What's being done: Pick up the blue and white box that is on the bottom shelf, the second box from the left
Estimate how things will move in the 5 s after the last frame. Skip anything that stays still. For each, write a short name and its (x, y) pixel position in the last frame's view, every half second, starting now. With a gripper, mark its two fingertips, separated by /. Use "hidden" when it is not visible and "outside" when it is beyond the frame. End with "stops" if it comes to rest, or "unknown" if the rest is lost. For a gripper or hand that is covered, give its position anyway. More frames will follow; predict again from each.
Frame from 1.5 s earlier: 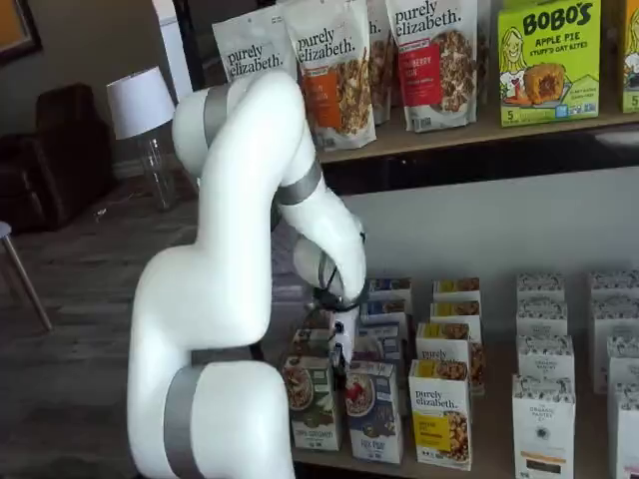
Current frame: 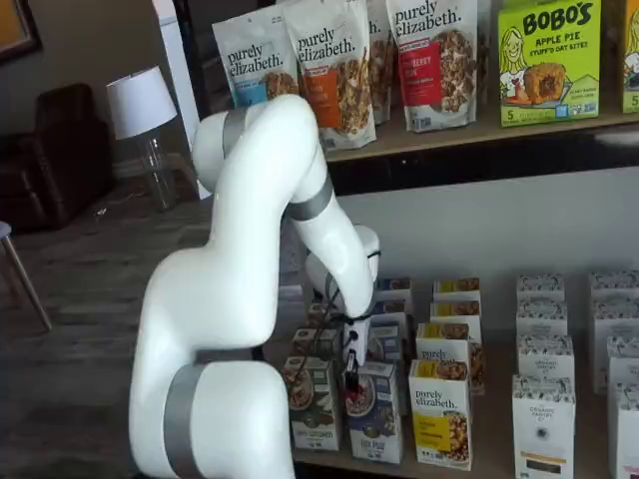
blue and white cereal box: (374, 412) (374, 412) (374, 412) (374, 413) (374, 414) (373, 415) (373, 415) (371, 416) (366, 418) (357, 421) (347, 425)
gripper: (351, 387)/(358, 354) (357, 384)/(364, 352) (360, 390)/(367, 359) (361, 395)/(368, 364) (362, 396)/(368, 366) (363, 394)/(367, 370) (362, 394)/(367, 371) (363, 392)/(367, 374) (359, 394)/(363, 376) (348, 397)/(352, 378) (335, 401)/(340, 382)

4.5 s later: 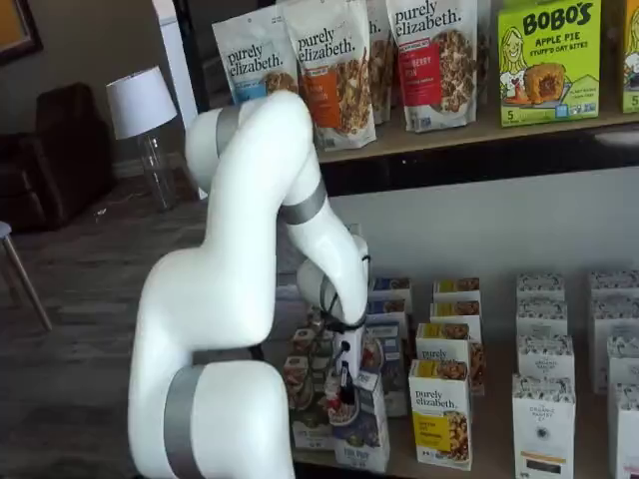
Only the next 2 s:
blue and white cereal box: (357, 421) (347, 425) (335, 424) (326, 415) (321, 409)
gripper: (348, 397)/(352, 378) (335, 401)/(340, 382) (323, 398)/(329, 379) (310, 388)/(317, 369) (299, 374)/(307, 355)

